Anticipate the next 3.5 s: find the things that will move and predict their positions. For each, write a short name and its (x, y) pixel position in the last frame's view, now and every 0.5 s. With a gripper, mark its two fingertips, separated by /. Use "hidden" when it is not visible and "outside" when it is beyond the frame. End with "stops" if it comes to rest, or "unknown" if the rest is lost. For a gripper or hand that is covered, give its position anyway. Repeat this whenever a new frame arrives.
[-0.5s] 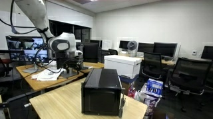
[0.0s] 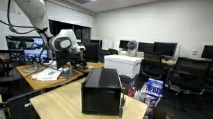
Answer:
gripper: (84, 70)/(76, 69) (97, 66)/(90, 67) (86, 72)/(80, 72) (82, 73)/(76, 71) (84, 72)/(78, 70) (84, 67)/(76, 65) (82, 61)/(73, 60) (81, 58)/(72, 57)

